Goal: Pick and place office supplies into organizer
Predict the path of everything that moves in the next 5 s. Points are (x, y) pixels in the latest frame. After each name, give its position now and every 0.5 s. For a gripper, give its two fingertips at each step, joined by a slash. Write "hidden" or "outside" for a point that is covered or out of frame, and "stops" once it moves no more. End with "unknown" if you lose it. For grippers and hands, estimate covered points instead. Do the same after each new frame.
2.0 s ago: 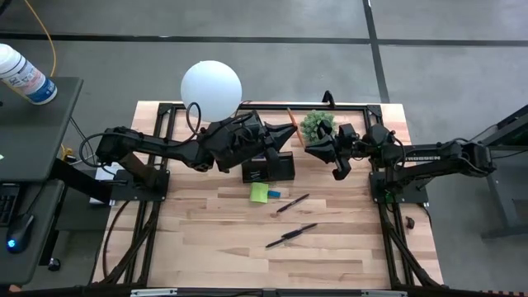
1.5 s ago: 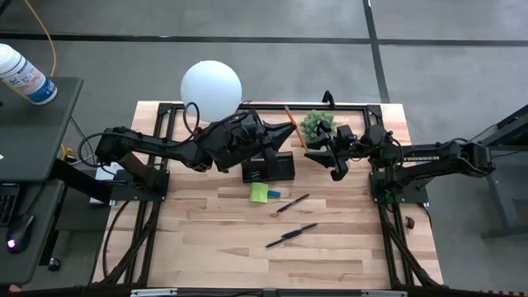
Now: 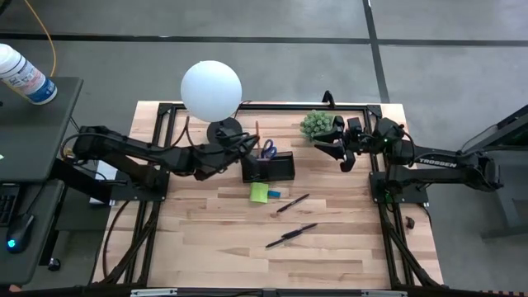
orange pencil: (258, 139) (249, 143) (247, 147) (248, 151) (246, 153) stops
robot's left gripper: (260, 137)/(260, 137) (249, 141)/(249, 141) (245, 143)/(245, 143) (250, 147)/(250, 147) (247, 146)/(252, 149) (261, 150)/(265, 154) (270, 193)/(271, 200) (267, 204)/(267, 210) stops
robot's right gripper: (314, 144)/(313, 138) (314, 141)/(313, 135) (314, 140)/(313, 135) (314, 140)/(313, 135) (313, 140)/(313, 135) (314, 141)/(313, 135) (312, 162)/(311, 156) (319, 183)/(318, 177) (319, 195)/(317, 188) (314, 198)/(312, 191) (308, 201)/(306, 196)

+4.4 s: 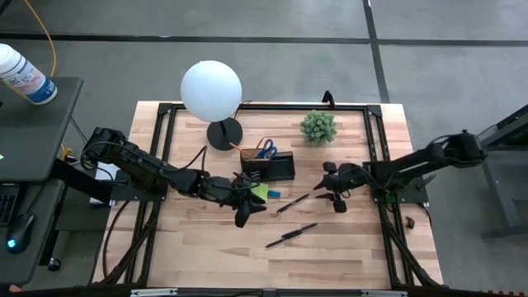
robot's left gripper: (265, 204)/(266, 209) (266, 202)/(267, 207) (266, 202)/(267, 207) (266, 202)/(267, 207) (266, 202)/(267, 207) (266, 202)/(267, 207) (266, 202)/(267, 207) (266, 201)/(267, 206) (262, 213)/(263, 218) (274, 205)/(276, 210) (275, 203)/(277, 209)
robot's right gripper: (315, 197)/(313, 190) (308, 201)/(306, 195) (307, 198)/(305, 193) (307, 194)/(305, 189) (307, 192)/(305, 187) (305, 194)/(303, 189) (306, 195)/(304, 191) (307, 194)/(307, 194) (306, 194)/(306, 194) stops

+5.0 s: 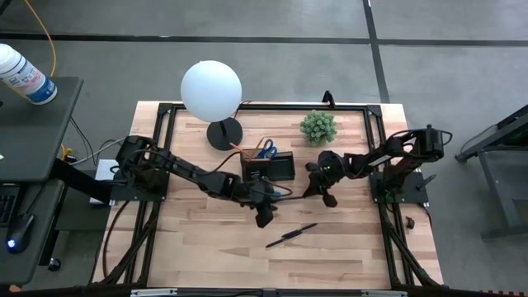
black pen: (287, 199) (282, 206) (277, 208) (273, 211) (270, 212) (268, 212) (265, 198) (262, 176) (259, 153) (257, 147) (256, 152)
robot's left gripper: (275, 203)/(277, 209) (272, 206)/(274, 214) (270, 203)/(275, 216) (274, 207)/(278, 220) (279, 210)/(280, 215) (276, 214)/(276, 214) (276, 191)/(276, 191) (269, 144)/(269, 145) (269, 134)/(270, 135) (265, 138)/(266, 139) (261, 138)/(264, 141)
robot's right gripper: (303, 197)/(303, 197) (298, 202)/(298, 202) (291, 205)/(291, 205) (286, 206)/(286, 206) (286, 205)/(286, 205) (287, 205)/(287, 205) (296, 190)/(296, 190) (304, 187)/(304, 187) stops

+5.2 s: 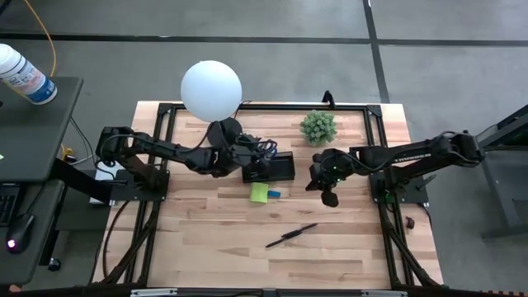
robot's left gripper: (262, 140)/(266, 143) (271, 179)/(273, 184) (264, 207)/(265, 212) (263, 226)/(263, 231) (265, 232)/(265, 236) (257, 234)/(257, 238) (252, 232)/(253, 236) (251, 235)/(252, 240) (252, 237)/(253, 242) (260, 240)/(261, 245) (266, 246)/(267, 250)
robot's right gripper: (305, 190)/(305, 190) (322, 193)/(322, 193) (313, 205)/(313, 205) (309, 216)/(305, 210) (301, 228)/(296, 217) (308, 232)/(306, 223) (313, 229)/(312, 221) (319, 226)/(318, 218) (318, 225)/(317, 217) (320, 232)/(319, 224) (324, 238)/(323, 231)

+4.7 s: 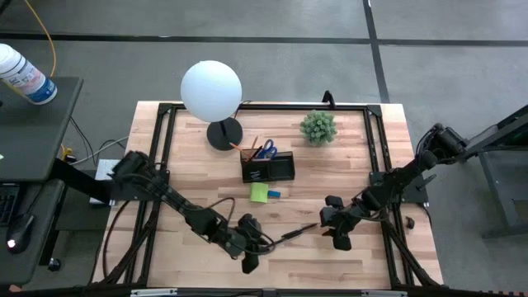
black pen: (284, 239) (284, 239) (284, 239) (284, 239) (284, 239) (284, 239) (285, 239) (279, 229) (274, 218) (268, 201) (262, 173)
robot's left gripper: (268, 246)/(268, 250) (266, 244)/(267, 249) (267, 240)/(271, 251) (268, 241)/(272, 252) (269, 242)/(271, 250) (265, 245)/(267, 252) (263, 248)/(263, 250) (261, 248)/(261, 248) (261, 243)/(261, 243) (253, 207)/(253, 207) (235, 177)/(235, 177)

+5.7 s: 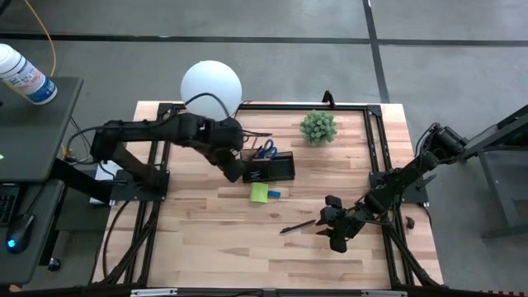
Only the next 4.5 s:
black pen: (253, 134) (250, 133) (247, 132) (246, 131) (247, 133) (248, 140) (249, 148) (249, 151) stops
robot's left gripper: (231, 165)/(231, 165) (231, 168)/(231, 168) (232, 164)/(232, 164) (232, 162)/(232, 162) (233, 161)/(233, 161) (236, 163)/(236, 163) (242, 157)/(242, 157) (242, 157)/(242, 157) (242, 152)/(250, 156) (260, 156)/(265, 161)

